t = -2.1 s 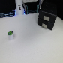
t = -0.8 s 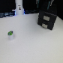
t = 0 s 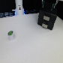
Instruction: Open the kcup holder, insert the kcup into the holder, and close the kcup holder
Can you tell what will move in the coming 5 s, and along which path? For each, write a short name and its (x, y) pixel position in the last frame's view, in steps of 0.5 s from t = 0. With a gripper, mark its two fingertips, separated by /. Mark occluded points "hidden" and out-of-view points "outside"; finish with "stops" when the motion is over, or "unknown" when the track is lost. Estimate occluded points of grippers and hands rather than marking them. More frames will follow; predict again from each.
black k-cup holder drawer with silver handle: (47, 17) (47, 17) (47, 17) (47, 17) (47, 17) (47, 18) (47, 19) (47, 20) stops
white robot gripper with teal finger pads: (43, 7)/(51, 10) (44, 12)/(52, 15) (44, 19)/(51, 22) (43, 19)/(50, 22) (44, 18)/(49, 21) (43, 20)/(49, 22) (42, 22)/(48, 25) (41, 24)/(48, 26) (41, 24)/(48, 27) stops

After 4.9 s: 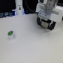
black k-cup holder drawer with silver handle: (46, 20) (46, 20) (46, 21) (46, 21) (46, 22) (46, 22) (46, 23) stops
white robot gripper with teal finger pads: (41, 24)/(48, 27) (41, 25)/(48, 28) (40, 26)/(48, 29) (40, 27)/(47, 30) (40, 28)/(48, 31) (40, 29)/(47, 33) (39, 29)/(47, 34) (39, 30)/(47, 35) (37, 30)/(46, 36) (33, 29)/(41, 38) (29, 28)/(33, 38)

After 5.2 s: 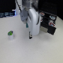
white robot gripper with teal finger pads: (27, 28)/(30, 39) (23, 28)/(24, 38) (17, 28)/(17, 38) (13, 29)/(13, 39) (11, 30)/(9, 41) (11, 29)/(10, 39) (12, 30)/(11, 37) (12, 31)/(11, 36) (13, 29)/(12, 35) (13, 27)/(12, 34) (13, 26)/(12, 34)

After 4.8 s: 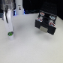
white k-cup with green lid: (11, 36) (11, 36) (11, 36) (11, 36) (11, 36) (11, 33) (12, 29) (18, 19) (25, 9) (29, 8) (34, 7)
white robot gripper with teal finger pads: (13, 25)/(12, 33) (13, 28)/(12, 35) (12, 29)/(11, 38) (12, 32)/(11, 40) (12, 33)/(11, 40) (12, 31)/(11, 37) (13, 26)/(12, 32) (18, 17)/(18, 22) (23, 9)/(25, 12) (28, 8)/(31, 10) (32, 7)/(36, 9)

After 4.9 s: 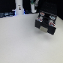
white k-cup with green lid: (33, 7) (37, 6) (40, 7) (41, 9) (43, 9) (47, 10) (47, 12) (47, 12) (48, 13) (47, 14) (47, 15)
white robot gripper with teal finger pads: (31, 7)/(35, 10) (35, 6)/(40, 8) (38, 7)/(42, 9) (38, 8)/(43, 11) (40, 9)/(45, 11) (44, 9)/(49, 11) (44, 11)/(49, 13) (45, 11)/(50, 13) (45, 12)/(50, 14) (45, 13)/(50, 15) (45, 14)/(50, 16)

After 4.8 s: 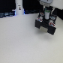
white k-cup with green lid: (47, 15) (47, 16) (47, 17) (46, 17) (46, 19) (46, 20) (46, 20) (46, 20) (46, 20) hidden hidden
white robot gripper with teal finger pads: (45, 14)/(50, 16) (45, 15)/(50, 17) (45, 15)/(50, 18) (44, 16)/(49, 18) (43, 17)/(49, 19) (43, 17)/(51, 20) (42, 16)/(52, 19) (42, 15)/(52, 17) (38, 20)/(49, 22) (38, 26)/(49, 29) (38, 30)/(49, 33)

